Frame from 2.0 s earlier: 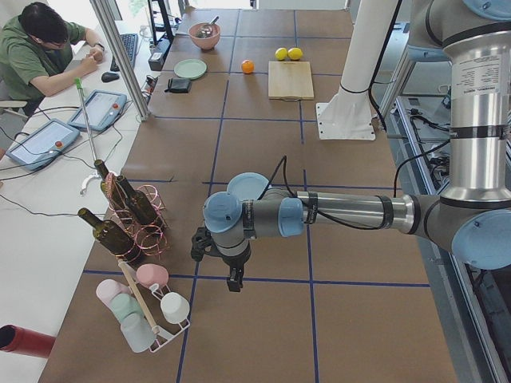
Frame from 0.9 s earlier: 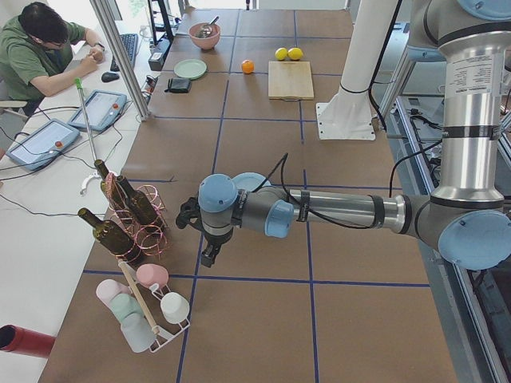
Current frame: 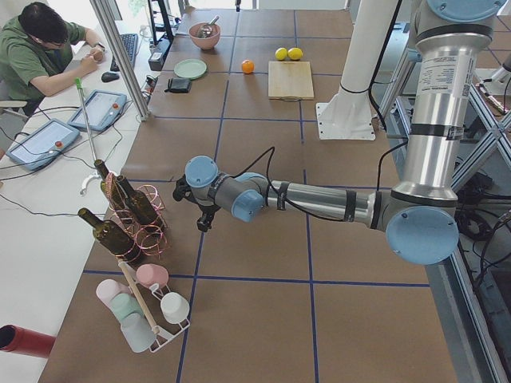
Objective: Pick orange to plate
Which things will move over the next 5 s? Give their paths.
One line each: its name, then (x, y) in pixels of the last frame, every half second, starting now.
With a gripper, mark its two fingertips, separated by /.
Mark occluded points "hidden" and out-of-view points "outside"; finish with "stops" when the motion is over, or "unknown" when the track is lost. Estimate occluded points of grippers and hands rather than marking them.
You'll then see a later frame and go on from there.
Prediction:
light blue plate: (250, 191) (250, 191) (250, 191) (251, 190) (253, 189) (250, 178) (234, 147) (238, 120) (241, 117) stops
robot's left gripper: (209, 226)/(220, 204) (225, 216)/(230, 195) (237, 212)/(240, 194) (245, 216)/(247, 200) (247, 210)/(248, 206) (255, 199)/(255, 198) (237, 163)/(237, 163) (242, 132)/(241, 131) (246, 125)/(246, 124) (250, 124)/(250, 124) (247, 129)/(244, 122)
robot's right gripper: (239, 15)/(238, 9) (238, 19)/(238, 14) (239, 21)/(238, 16) (239, 21)/(238, 16) (239, 21)/(238, 16) (238, 23)/(238, 18) (236, 30)/(237, 25) (234, 41)/(236, 35) (236, 47)/(237, 41) (237, 49)/(238, 42) (238, 54)/(239, 46)

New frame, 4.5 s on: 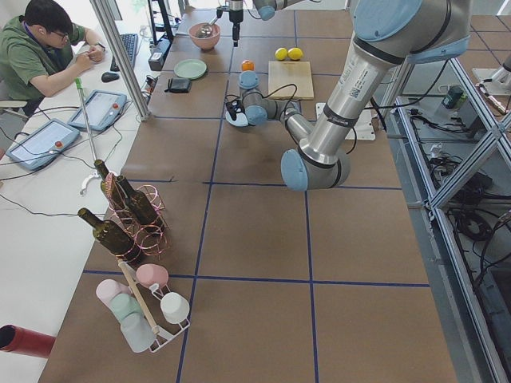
orange fruit: (248, 67) (248, 67) (248, 67) (248, 67) (248, 67) (247, 67) (246, 71) (244, 74) (243, 79) (244, 98) (245, 107)
robot's left gripper: (250, 124)/(250, 124) (246, 129)/(243, 121) (238, 129)/(233, 113) (235, 130)/(230, 114) (236, 132)/(232, 116) (235, 132)/(231, 116) (230, 135)/(227, 118) (221, 143)/(226, 127) (215, 158)/(224, 142) (213, 179)/(223, 163) (208, 191)/(218, 174)
robot's right gripper: (237, 49)/(238, 42) (238, 54)/(240, 47) (243, 65)/(244, 56) (246, 70)/(247, 61) (247, 71)/(248, 62) (247, 73)/(248, 64) (247, 71)/(247, 64) (243, 71)/(243, 64) (242, 85)/(243, 78) (243, 106)/(244, 98) (244, 115)/(245, 107)

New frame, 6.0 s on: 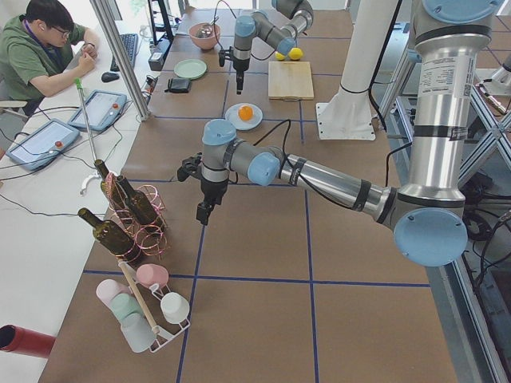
robot's left gripper: (204, 226)/(217, 208) (210, 260)/(223, 237) (219, 267)/(231, 242) (221, 270)/(233, 245) (222, 271)/(234, 245) (222, 271)/(234, 246) (222, 273)/(234, 247) (223, 273)/(234, 247) (225, 274)/(231, 246) stops
robot's right gripper: (239, 92)/(239, 80) (238, 52)/(235, 42) (239, 28)/(235, 19) (242, 12)/(238, 5) (244, 6)/(241, 1) (252, 9)/(250, 3) stops

